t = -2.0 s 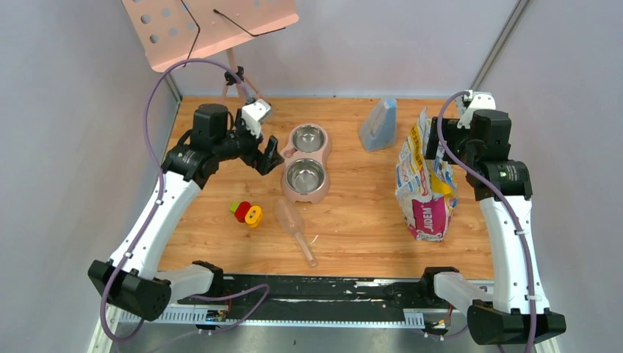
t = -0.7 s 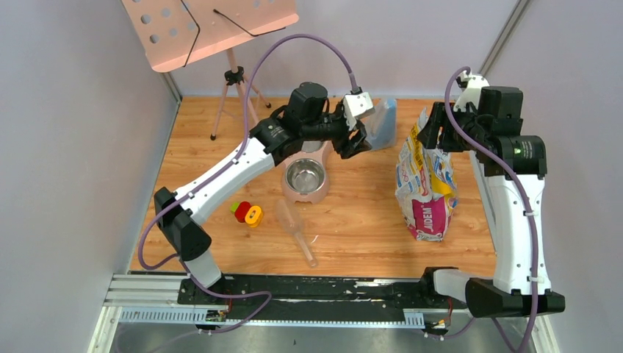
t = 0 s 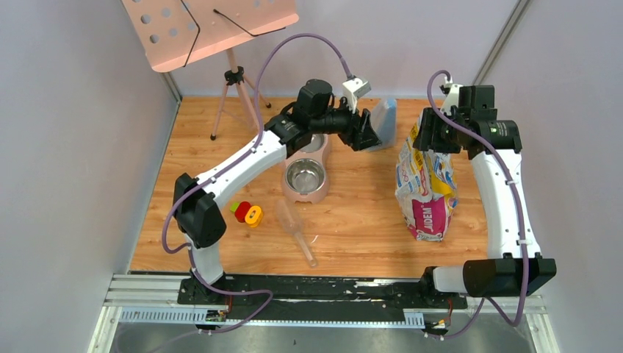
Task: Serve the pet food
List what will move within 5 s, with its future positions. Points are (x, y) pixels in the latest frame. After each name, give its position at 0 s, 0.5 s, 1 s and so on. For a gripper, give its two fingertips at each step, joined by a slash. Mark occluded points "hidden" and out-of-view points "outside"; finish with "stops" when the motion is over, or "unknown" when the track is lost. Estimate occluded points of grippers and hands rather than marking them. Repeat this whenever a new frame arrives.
robot's left gripper: (372, 132)/(382, 142) (384, 129)/(397, 134) (386, 135)/(400, 136) (388, 132)/(401, 135) (400, 144)/(407, 149) (401, 148)/(408, 155) (401, 150)/(408, 157) (402, 146)/(410, 154) (405, 144)/(418, 151) (403, 140)/(417, 142) (407, 142)/(417, 144)
robot's right gripper: (415, 145)/(431, 146) (417, 154)/(424, 154) (414, 154)/(414, 154) (398, 148)/(414, 151) (418, 137)/(428, 139) (419, 148)/(423, 149) (421, 150)/(425, 152) (424, 151)/(425, 151) (421, 155)/(422, 156) stops

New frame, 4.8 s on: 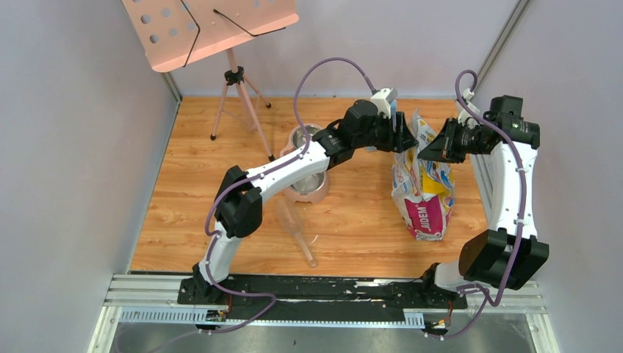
robot's left gripper: (405, 141)/(419, 144) (410, 144)/(415, 145) (408, 148)/(413, 149) (413, 151)/(414, 151) (414, 153)/(414, 153) (409, 156)/(409, 156) (412, 151)/(412, 151) (412, 151)/(412, 151) (411, 151)/(411, 151) (405, 153)/(407, 154) (400, 131)/(412, 136)
robot's right gripper: (419, 155)/(419, 156) (422, 157)/(422, 157) (420, 156)/(420, 157) (420, 154)/(420, 154) (428, 155)/(428, 155) (442, 135)/(443, 135) (419, 138)/(429, 141) (412, 154)/(418, 155) (418, 156)/(419, 156) (459, 139)/(460, 139) (452, 138)/(452, 138)

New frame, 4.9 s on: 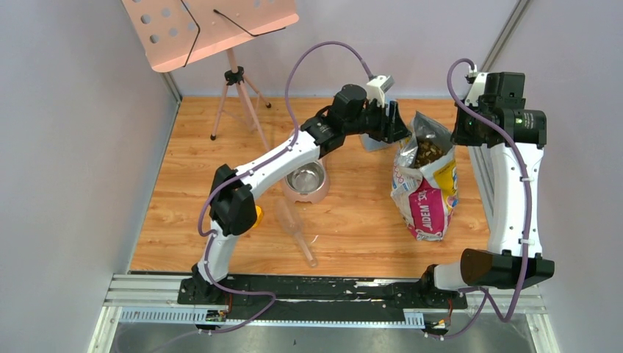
robot's left gripper: (401, 131)/(412, 135) (397, 156)/(407, 161) (403, 160)/(404, 160) (388, 150)/(388, 150) (387, 119)/(387, 119) (394, 131)/(403, 136) (397, 133)/(397, 133) (396, 120)/(409, 126) (334, 120)/(347, 140) (269, 175)/(289, 191) (247, 187)/(271, 193)
robot's right gripper: (453, 139)/(453, 139) (449, 138)/(450, 138) (447, 138)/(448, 138) (454, 136)/(454, 136) (454, 137)/(455, 137) (453, 136)/(453, 136) (466, 133)/(467, 133) (465, 124)/(480, 126) (454, 97)/(476, 97) (385, 124)/(410, 110) (348, 160)/(366, 143)

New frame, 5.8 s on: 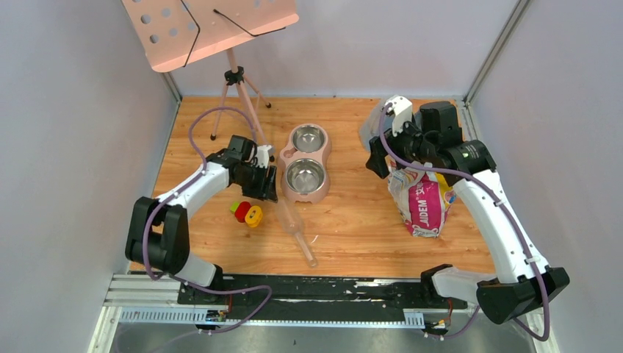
clear plastic scoop: (294, 227) (301, 213) (310, 198) (318, 182) (325, 176) (330, 170) (347, 124) (345, 128) (342, 141) (339, 156) (336, 159)
robot's left gripper: (265, 199)/(277, 200) (283, 208)/(283, 208) (287, 188)/(287, 188) (317, 154)/(317, 154) (323, 146)/(323, 146) (313, 133)/(326, 144) (319, 129)/(330, 145) (337, 147)/(341, 157) (336, 164)/(336, 164) (322, 179)/(322, 182) (319, 183)/(319, 185)
robot's right gripper: (367, 165)/(391, 147) (368, 164)/(391, 146) (362, 161)/(380, 145) (332, 162)/(346, 148) (326, 154)/(337, 144) (331, 145)/(332, 144) (358, 107)/(359, 107) (354, 113)/(355, 113) (349, 134)/(360, 128) (350, 154)/(355, 132) (341, 158)/(340, 141)

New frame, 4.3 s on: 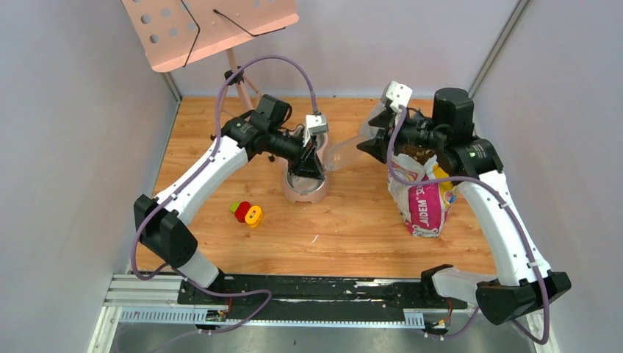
clear plastic scoop: (340, 155) (337, 158) (335, 161) (344, 145) (352, 131) (349, 132) (345, 132) (342, 130) (342, 133) (343, 137) (344, 141)
robot's left gripper: (324, 176)/(325, 178) (321, 180)/(321, 183) (318, 183)/(318, 185) (310, 151)/(315, 160) (307, 104)/(314, 105) (309, 108)/(311, 108) (313, 117)/(314, 115) (316, 123)/(317, 119) stops
robot's right gripper: (357, 145)/(367, 124) (341, 156)/(341, 137) (341, 157)/(339, 148) (354, 146)/(354, 145) (367, 126)/(368, 125) (362, 127)/(362, 126) (352, 130)/(352, 129) (354, 124)/(355, 123) (353, 132)/(353, 131) (352, 134)/(353, 134) (351, 138)/(352, 136)

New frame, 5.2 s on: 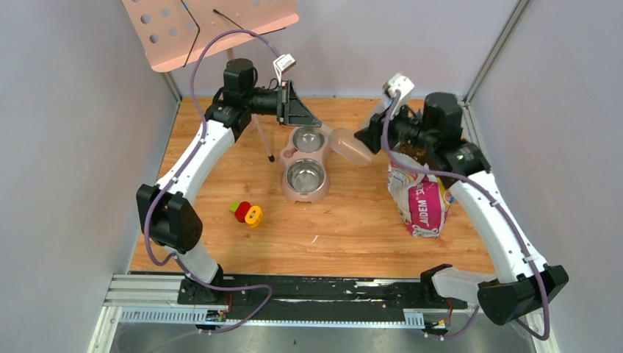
pet food bag: (423, 174) (423, 174) (423, 174) (423, 174) (423, 174) (421, 175) (415, 177) (403, 178) (397, 179) stops
clear plastic scoop: (345, 142) (372, 145) (402, 144) (415, 146) (419, 149) (418, 149) (407, 150) (385, 154) (376, 158) (381, 161) (383, 162)
robot's left gripper: (321, 124)/(321, 124) (347, 116)/(348, 119) (392, 119)/(395, 123) (401, 127)/(403, 131) (411, 138)/(414, 142) (409, 138)/(412, 142) (401, 136)/(404, 140) (366, 138)/(369, 141) (368, 153)/(372, 156) (378, 153)/(382, 156) (375, 154)/(379, 155)
robot's right gripper: (356, 133)/(369, 121) (432, 102)/(457, 100) (451, 117)/(477, 121) (463, 126)/(488, 133) (445, 117)/(466, 123) (439, 130)/(449, 130) (420, 136)/(421, 136) (395, 137)/(396, 136) (393, 142)/(393, 141) (395, 143)/(395, 143) (398, 144)/(399, 143)

